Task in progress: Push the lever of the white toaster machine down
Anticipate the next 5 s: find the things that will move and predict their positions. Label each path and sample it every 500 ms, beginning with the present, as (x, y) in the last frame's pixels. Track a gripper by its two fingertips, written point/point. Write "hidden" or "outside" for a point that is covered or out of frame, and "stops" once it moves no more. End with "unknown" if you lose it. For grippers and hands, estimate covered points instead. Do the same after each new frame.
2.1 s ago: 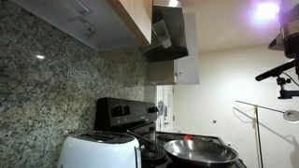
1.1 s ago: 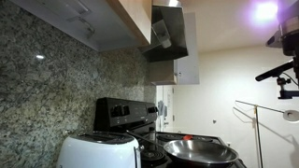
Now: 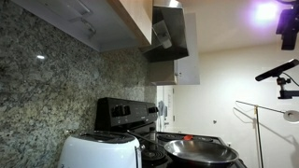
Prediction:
gripper: (287, 50)/outside (271, 36)/outside (251, 12)/outside (214, 9)/outside (200, 6)/outside (172, 21)/outside (165, 66)/(174, 48) (156, 76)/(154, 68) (159, 76)/(152, 66) (157, 75)/(148, 64) (146, 79)/(133, 71)

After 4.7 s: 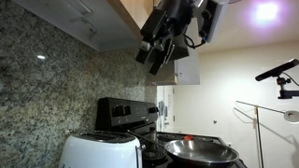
chrome toaster lever: (142, 147) (142, 147) (142, 147) (142, 147) (142, 147) (142, 147) (142, 147) (142, 147) (142, 148) (142, 154) hidden
gripper: (151, 74)/(140, 63) (144, 87)/(129, 81) (141, 96)/(126, 93) (145, 107)/(132, 107) (141, 115)/(136, 116) (144, 126)/(144, 126) (147, 129)/(147, 129) (144, 134)/(144, 134) (144, 136)/(144, 136) (145, 153)/(145, 154) (145, 158)/(144, 158)

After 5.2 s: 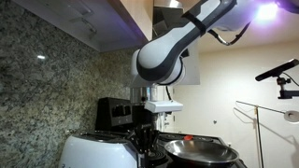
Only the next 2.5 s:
gripper: (144, 165)/(144, 165) (145, 166)/(144, 166) (144, 166)/(144, 166) (156, 163)/(156, 163) (165, 163)/(165, 163) (168, 152)/(167, 152)

